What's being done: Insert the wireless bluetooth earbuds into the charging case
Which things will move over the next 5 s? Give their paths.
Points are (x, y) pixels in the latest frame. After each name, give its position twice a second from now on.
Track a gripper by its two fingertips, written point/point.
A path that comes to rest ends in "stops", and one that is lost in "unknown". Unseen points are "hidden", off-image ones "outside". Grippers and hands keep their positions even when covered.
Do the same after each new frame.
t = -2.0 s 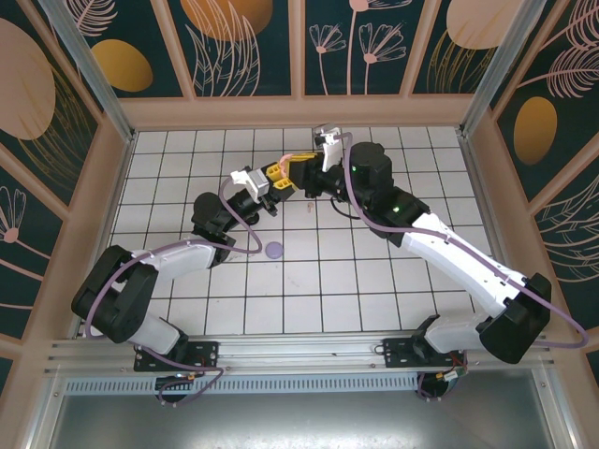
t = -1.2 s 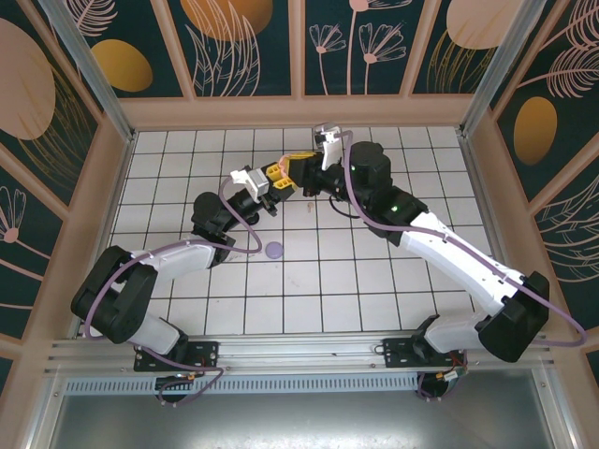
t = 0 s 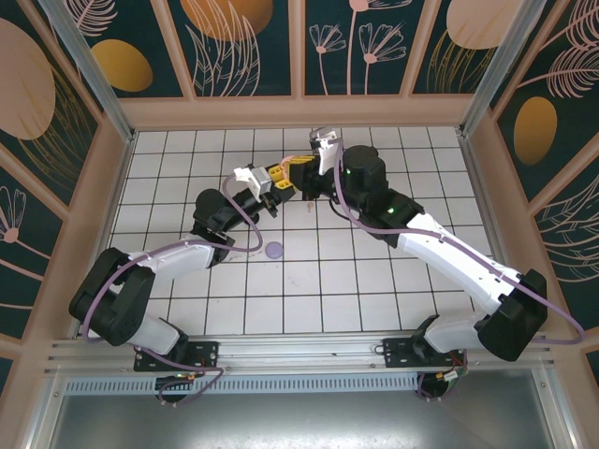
pink charging case: (292, 166) (288, 164) (285, 162) (273, 166) (262, 168) stops
pink earbud: (287, 169) (285, 168) (282, 167) (270, 170) (260, 173) stops
robot's left gripper: (295, 169)/(299, 175) (295, 166)/(299, 171) (291, 163)/(296, 169) (276, 168)/(282, 173) (264, 169)/(270, 174) stops
robot's right gripper: (288, 165)/(291, 163) (283, 163)/(297, 157) (282, 141)/(305, 136) (333, 146)/(353, 153) (315, 197)/(331, 200) (302, 198)/(317, 199) (304, 204)/(317, 205) (304, 204)/(315, 204) (306, 204)/(313, 204) (308, 204)/(313, 204) (312, 177)/(317, 177)

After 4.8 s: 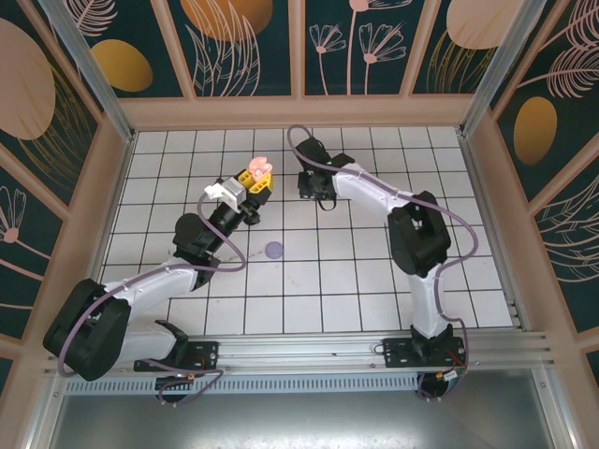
pink charging case: (260, 168) (268, 171) (283, 171) (290, 167) (294, 165) (294, 166) (292, 165) (292, 165) (292, 165) (291, 165) hidden
pink earbud: (257, 173) (265, 176) (280, 175) (287, 171) (290, 170) (290, 170) (289, 170) (288, 169) (288, 169) hidden hidden
robot's left gripper: (264, 169)/(270, 174) (271, 173)/(276, 179) (286, 173)/(291, 179) (296, 167)/(300, 173) stops
robot's right gripper: (310, 191)/(315, 192) (319, 147)/(325, 148) (311, 139)/(317, 138) (304, 157)/(310, 155) (298, 155)/(304, 154) (296, 155)/(303, 154) (297, 155)/(303, 154) (295, 156)/(302, 155) (295, 157)/(301, 156) (288, 158)/(303, 155) (281, 150)/(306, 147)

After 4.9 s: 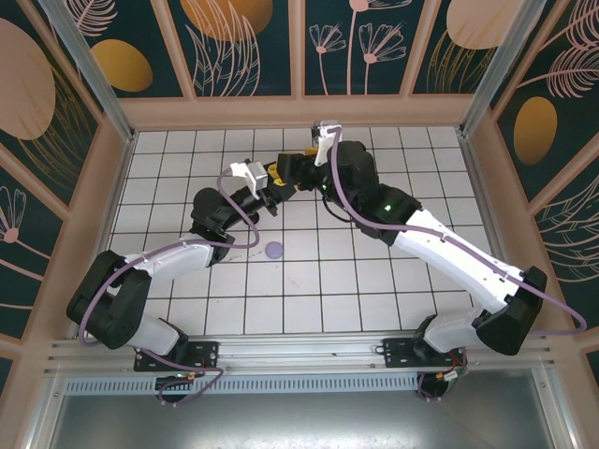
pink charging case: hidden hidden (292, 165) (291, 164) (291, 164) (292, 164) (297, 170) (301, 175) (305, 176) (316, 183) (319, 190)
pink earbud: hidden hidden (288, 168) (288, 168) (287, 168) (288, 168) (293, 174) (298, 179) hidden hidden hidden
pink earbud: hidden hidden (299, 165) (297, 165) hidden (298, 166) (303, 172) (307, 178) hidden hidden hidden
robot's left gripper: (296, 166)/(300, 172) (296, 167)/(300, 173) (296, 166)/(300, 173) (296, 166)/(300, 173) (296, 166)/(300, 173) (296, 166)/(300, 172) (300, 173)/(303, 179) (307, 181)/(310, 187) (305, 174)/(309, 179) (317, 188)/(321, 189) (319, 196)/(323, 194)
robot's right gripper: (282, 155)/(306, 152) (296, 135)/(320, 134) (311, 141)/(314, 142) (301, 150)/(302, 150) (298, 152)/(298, 152) (302, 155)/(302, 155) (291, 128)/(292, 128) (308, 168)/(308, 168) (347, 173)/(349, 173) (351, 184)/(359, 186) (348, 180)/(359, 184)

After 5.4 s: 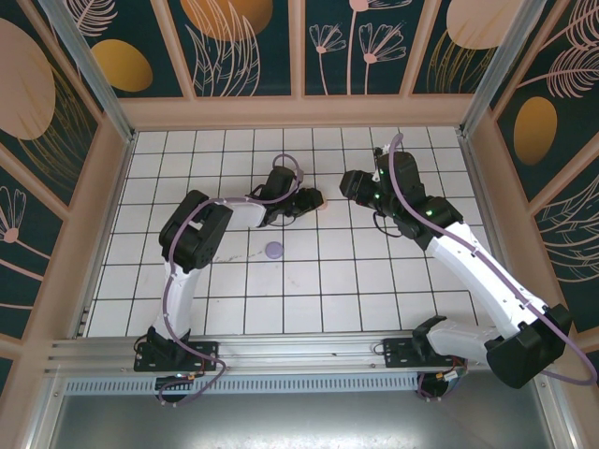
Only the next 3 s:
robot's left gripper: (314, 204)/(321, 200) (290, 191)/(302, 184) (237, 131)/(269, 132) (174, 186)/(212, 186) (157, 216)/(192, 210) (161, 202)/(195, 200) (162, 202)/(195, 200)
robot's right gripper: (346, 180)/(361, 185) (345, 168)/(376, 179) (396, 164)/(431, 177) (417, 195)/(450, 208) (417, 203)/(448, 215) (410, 202)/(441, 210) (408, 201)/(439, 208)

